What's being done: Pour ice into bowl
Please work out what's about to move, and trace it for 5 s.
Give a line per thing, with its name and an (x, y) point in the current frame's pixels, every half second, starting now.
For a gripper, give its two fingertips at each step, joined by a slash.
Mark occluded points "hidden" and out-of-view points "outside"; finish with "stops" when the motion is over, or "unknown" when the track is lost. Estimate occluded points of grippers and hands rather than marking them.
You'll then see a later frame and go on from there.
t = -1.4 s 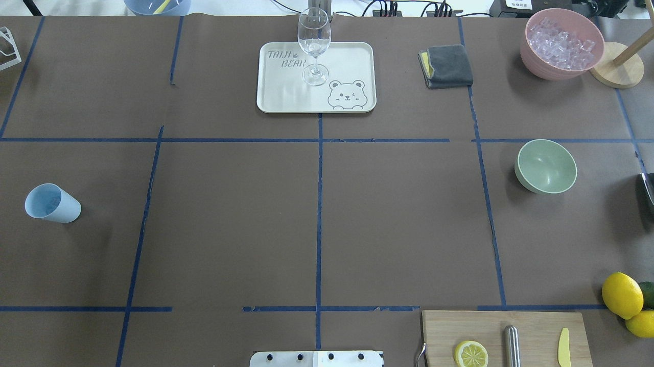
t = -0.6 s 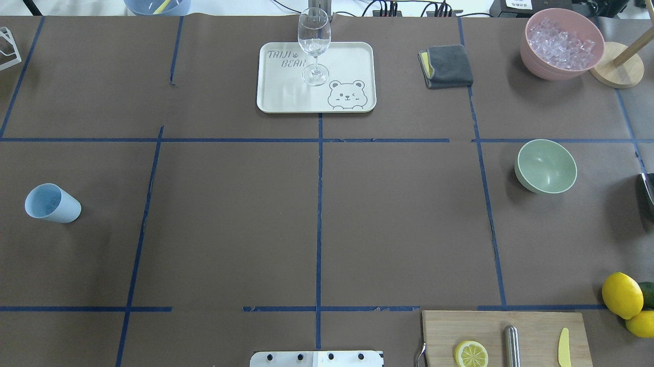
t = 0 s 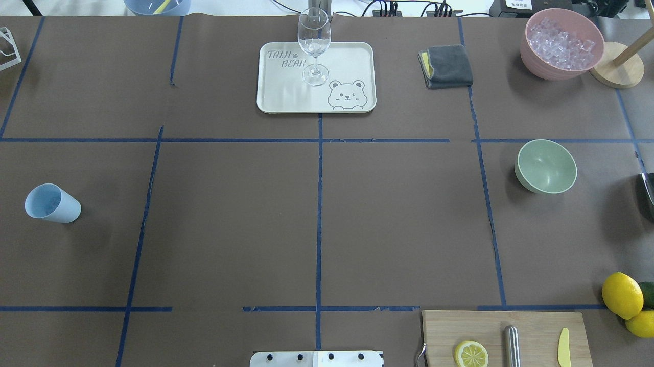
green bowl: (546, 166) (546, 166) (546, 166) (546, 166) (543, 165) (533, 163) (506, 156) (440, 150) (387, 160) (334, 170) (273, 173)
robot's left gripper: outside outside outside outside outside outside/(17, 195) outside/(42, 215) (15, 233)/(58, 229) (16, 242)/(59, 238) (9, 243)/(51, 238) (3, 241)/(45, 235)
robot's right gripper: outside (648, 148)/outside (580, 160)/(617, 164) (543, 165)/(578, 169) (548, 171)/(570, 173) (558, 176)/(560, 176) (533, 163)/(535, 163) (441, 161)/(443, 162) (377, 177)/(379, 178) (335, 185)/(337, 186) (288, 183)/(289, 184)

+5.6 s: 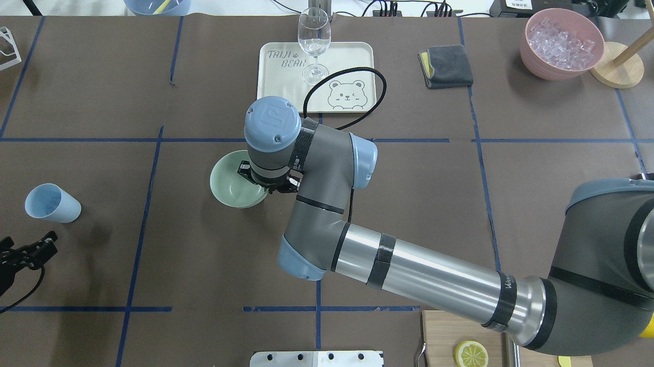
light blue cup: (53, 204) (53, 204) (53, 204) (53, 204) (53, 204) (53, 204) (53, 202) (54, 199) (54, 194) (54, 184) (51, 160)
robot's left gripper: (13, 239)/(53, 234) (24, 239)/(63, 234) (32, 236)/(71, 232) (29, 227)/(68, 223) (32, 221)/(71, 217) (31, 215)/(71, 210) (42, 201)/(81, 197) (39, 198)/(79, 193) (46, 194)/(84, 191) (44, 181)/(75, 180) (42, 156)/(75, 158)
robot's right gripper: (268, 189)/(270, 190) (255, 189)/(277, 196) (243, 180)/(280, 193) (247, 174)/(285, 188) (268, 176)/(307, 189) (319, 184)/(359, 194) (337, 183)/(377, 192) (338, 181)/(378, 190) stops

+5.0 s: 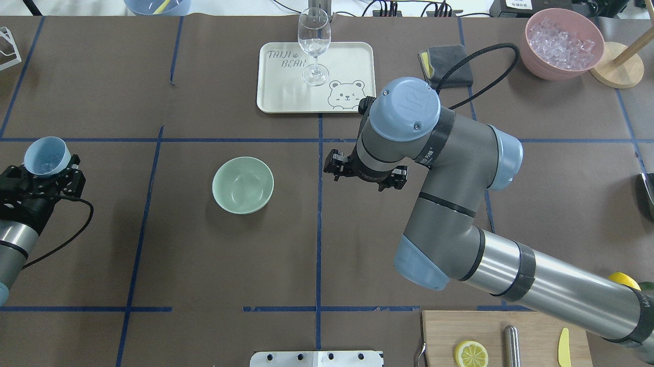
light blue cup: (51, 159) (71, 153) (118, 143) (169, 140) (187, 150) (188, 160) (185, 163) (182, 164) (187, 163) stops
clear ice cubes: hidden (71, 158) (118, 146) (167, 142) (185, 152) (186, 160) hidden hidden (237, 186) (244, 191) (245, 191)
single clear ice cube: hidden hidden hidden hidden hidden hidden hidden hidden (264, 185) (288, 172) (291, 177)
robot's left gripper: (42, 155)/(75, 158) (75, 143)/(108, 149) (120, 132)/(152, 140) (159, 128)/(190, 139) (177, 142)/(205, 158) (175, 142)/(196, 161) (178, 145)/(191, 164) (182, 144)/(187, 162) (189, 142)/(190, 160) (191, 140)/(190, 157) (192, 139)/(191, 156)
robot's right gripper: (338, 178)/(378, 187) (343, 176)/(384, 186) (357, 176)/(398, 184) (377, 181)/(418, 187) stops

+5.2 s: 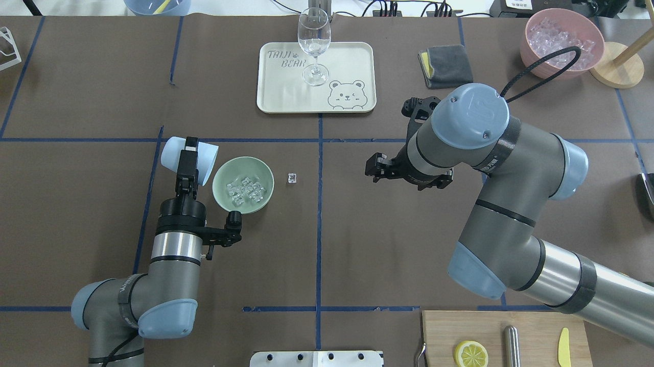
light blue cup: (190, 159) (190, 159) (192, 160) (200, 164) (205, 167) (204, 170) (183, 173) (115, 176) (74, 177) (55, 176) (55, 180)
robot's left gripper: (192, 138)/(192, 156) (188, 136)/(195, 154) (184, 137)/(202, 156) (190, 146)/(217, 163) (191, 152)/(223, 164) (193, 159)/(226, 167) (170, 165)/(202, 171) (91, 167)/(124, 173) (50, 167)/(81, 170) (45, 170)/(76, 172) (51, 176)/(80, 177)

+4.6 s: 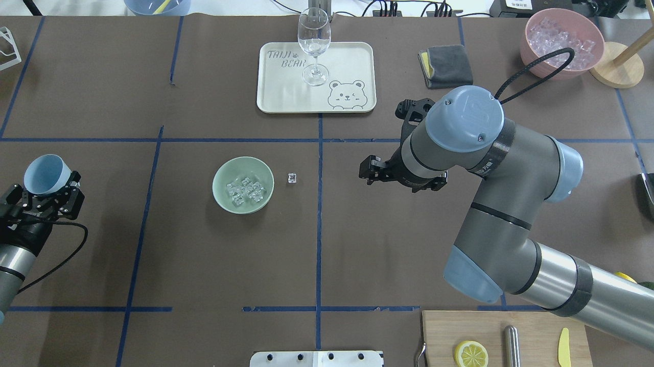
light blue cup: (51, 176) (55, 181) (58, 185) (59, 188) (59, 190) (59, 192) stops
robot's left gripper: (45, 171)/(76, 173) (51, 177)/(80, 178) (54, 181)/(83, 181) (56, 183)/(84, 184) (49, 187)/(88, 188) (51, 188)/(89, 190) (47, 188)/(85, 190) (41, 189)/(79, 191) (32, 189)/(71, 192) (29, 185)/(68, 188) (13, 163)/(56, 169)
robot's right gripper: (370, 181)/(411, 188) (369, 181)/(410, 189) (368, 182)/(409, 189) (368, 182)/(409, 189) (367, 182)/(408, 189) (367, 182)/(408, 190) (366, 184)/(407, 191) (364, 187)/(405, 195) (356, 194)/(398, 202) (339, 197)/(380, 204) (298, 187)/(338, 195)

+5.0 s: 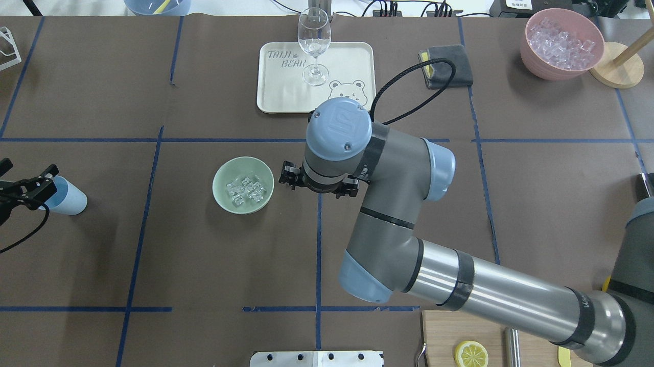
green bowl: (243, 186) (243, 186) (243, 186) (243, 186) (243, 186) (236, 176) (242, 168) (288, 168) (373, 171) (489, 175) (562, 186)
clear ice cubes: (245, 191) (245, 191) (245, 191) (245, 191) (245, 191) (238, 184) (243, 177) (287, 177) (369, 180) (480, 185) (550, 196)
robot's left gripper: (12, 162)/(55, 167) outside/(45, 130) outside/(0, 100) outside outside outside outside outside outside outside outside
robot's right gripper: (296, 186)/(337, 194) (265, 172)/(303, 181) (249, 169)/(287, 178) (250, 183)/(286, 189) (264, 189)/(274, 191) (261, 184)/(262, 185) (273, 175)/(275, 175) (335, 172)/(337, 172) (421, 171)/(423, 171) (513, 174)/(515, 174) (595, 184)/(596, 183)

